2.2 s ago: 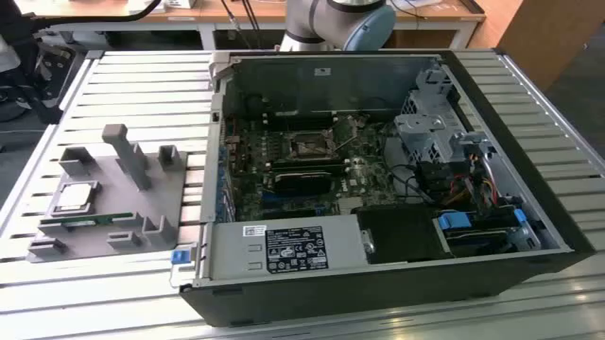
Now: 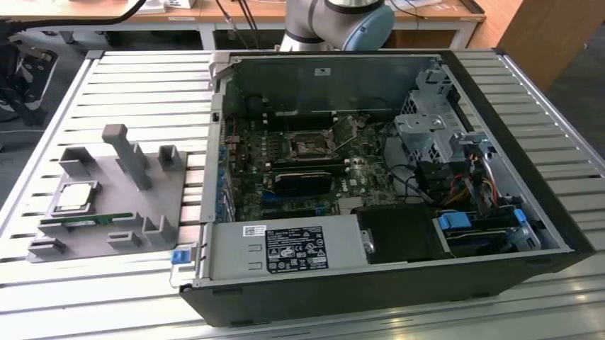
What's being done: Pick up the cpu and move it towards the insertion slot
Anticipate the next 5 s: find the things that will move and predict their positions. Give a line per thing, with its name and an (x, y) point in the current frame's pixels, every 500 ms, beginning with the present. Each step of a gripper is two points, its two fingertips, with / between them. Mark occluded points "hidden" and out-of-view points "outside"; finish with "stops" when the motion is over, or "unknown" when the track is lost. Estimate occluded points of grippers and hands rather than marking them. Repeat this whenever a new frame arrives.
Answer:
black two-finger gripper: (31, 125)/(40, 121) (31, 127)/(40, 124) (30, 130)/(40, 127) (30, 134)/(40, 130) (29, 137)/(42, 133) (26, 139)/(45, 137) (22, 142)/(53, 140) (20, 146)/(59, 144) (22, 149)/(61, 146) stops

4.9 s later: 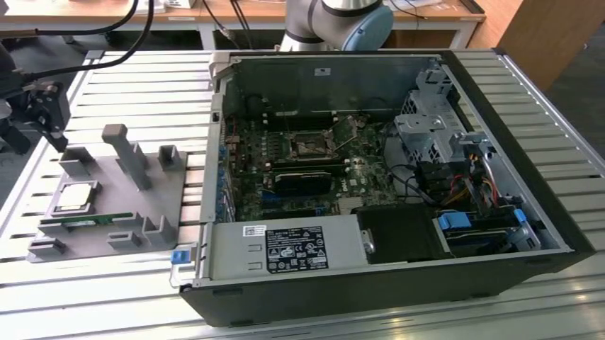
black two-finger gripper: (24, 153)/(62, 150) (24, 154)/(63, 152) (25, 155)/(64, 153) (26, 157)/(64, 154) (26, 158)/(65, 155) (26, 159)/(65, 156) (27, 159)/(66, 157) (27, 160)/(66, 158) stops

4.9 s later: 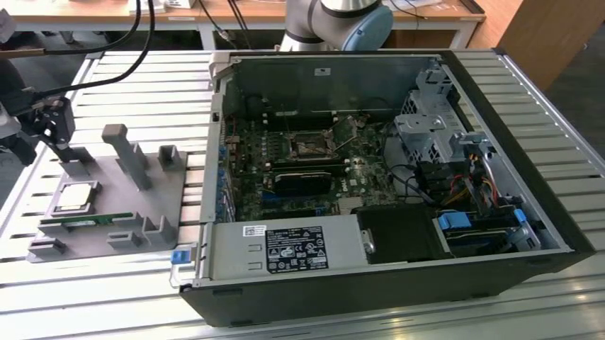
black two-finger gripper: (29, 163)/(68, 161) (30, 165)/(69, 163) (32, 167)/(70, 164) (34, 169)/(71, 166) (35, 171)/(72, 168) (37, 173)/(73, 170) (36, 174)/(76, 171) (32, 175)/(80, 172) (28, 176)/(85, 172) (28, 178)/(88, 173) (28, 180)/(90, 175)

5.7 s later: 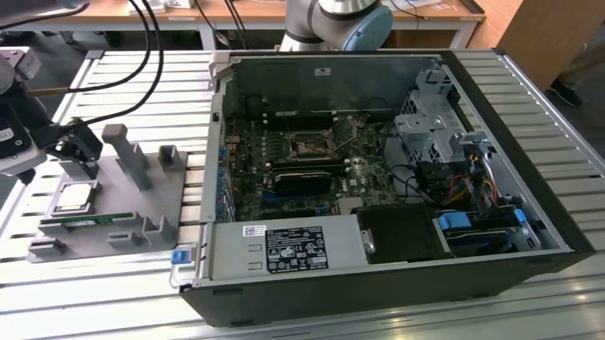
black two-finger gripper: (27, 182)/(94, 177) (29, 184)/(94, 178) (29, 185)/(95, 179) (26, 186)/(92, 181) (27, 188)/(91, 182) (31, 191)/(92, 185) (36, 193)/(92, 188) (41, 196)/(93, 191) (46, 198)/(94, 194) (48, 200)/(95, 196) (50, 202)/(95, 197)

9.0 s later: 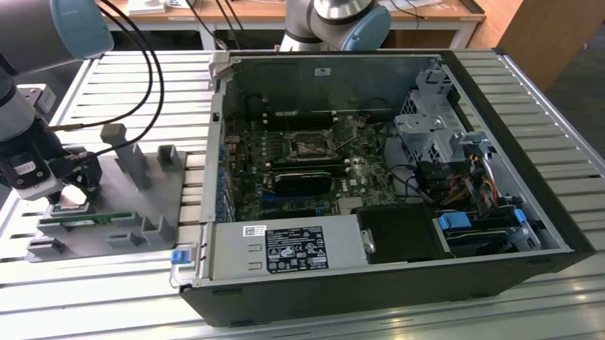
square silver CPU: (73, 195) (73, 195) (73, 195) (73, 195) (73, 195) (73, 195) (73, 195) (72, 194) (70, 191) (67, 188) (65, 186)

